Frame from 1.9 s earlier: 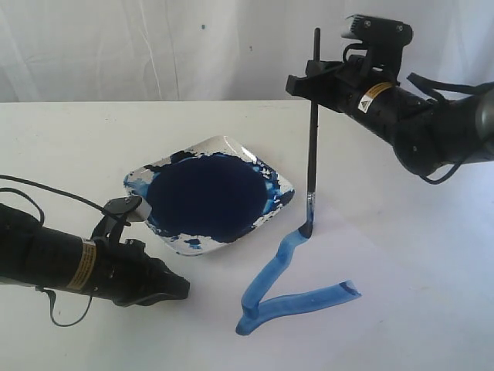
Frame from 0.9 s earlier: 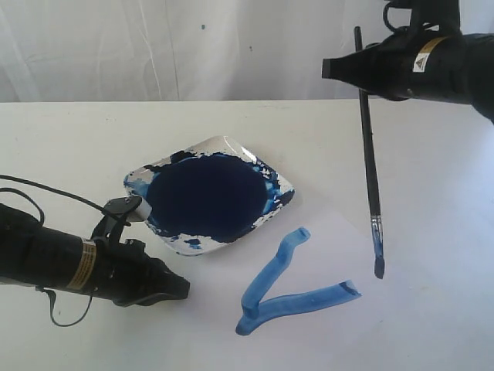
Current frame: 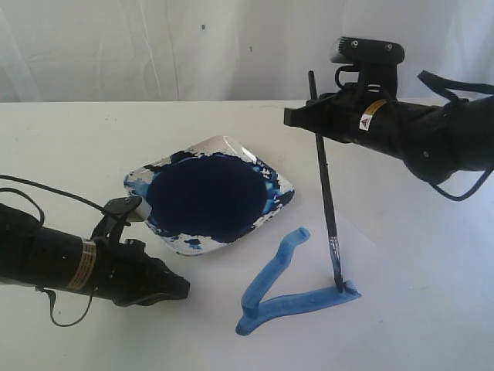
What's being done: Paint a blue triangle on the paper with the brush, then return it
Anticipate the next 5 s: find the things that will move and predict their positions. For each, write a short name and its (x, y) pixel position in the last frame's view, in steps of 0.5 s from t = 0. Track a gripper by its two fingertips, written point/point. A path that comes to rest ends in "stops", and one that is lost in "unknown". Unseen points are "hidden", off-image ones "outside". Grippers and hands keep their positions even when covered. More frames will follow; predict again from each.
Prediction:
black paintbrush: (326, 182) (318, 179) (315, 173) (313, 165) (307, 169) (303, 160) (297, 153) (294, 154) (295, 180) (303, 201) (303, 168)
robot's right gripper: (310, 107)/(316, 107) (301, 105)/(308, 106) (300, 99)/(306, 99) (298, 92)/(305, 92) (291, 96)/(298, 96) (286, 96)/(292, 96) (284, 76)/(290, 76) (278, 85)/(284, 85) (264, 112)/(270, 112) (266, 134)/(272, 133) (264, 130)/(269, 130)

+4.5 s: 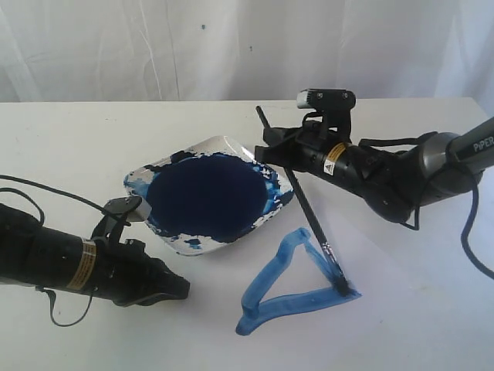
black paintbrush: (303, 201) (303, 168) (303, 136) (297, 112) (283, 101) (261, 107) (248, 121) (251, 129) (256, 138) (261, 146) (265, 164)
robot's right gripper: (266, 134)/(272, 133) (264, 130)/(269, 130) (275, 74)/(281, 74) (305, 24)/(310, 27) (298, 14)/(302, 19) (281, 43)/(283, 48) (275, 59)/(278, 64) (273, 66)/(276, 71) (278, 73)/(281, 77) (290, 87)/(293, 92) (316, 114)/(319, 119)

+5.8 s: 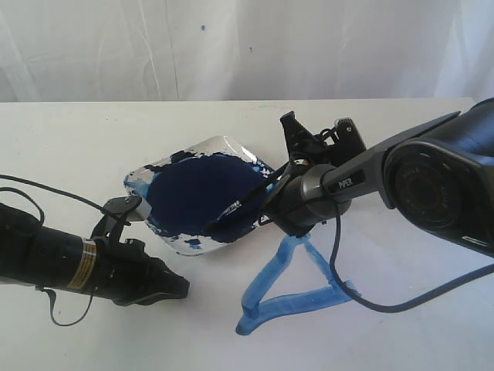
robot's left gripper: (241, 279)/(243, 279) (241, 279)/(243, 279) (241, 279)/(243, 279) (241, 279)/(243, 279) (241, 279)/(243, 279) (241, 279)/(243, 279) (241, 278)/(243, 278) outside outside stops
robot's right gripper: (317, 137)/(320, 143) (317, 136)/(322, 144) (314, 127)/(327, 151) (329, 130)/(346, 151) (377, 116)/(388, 125) (408, 106)/(408, 106) (469, 28)/(469, 28) outside outside outside outside

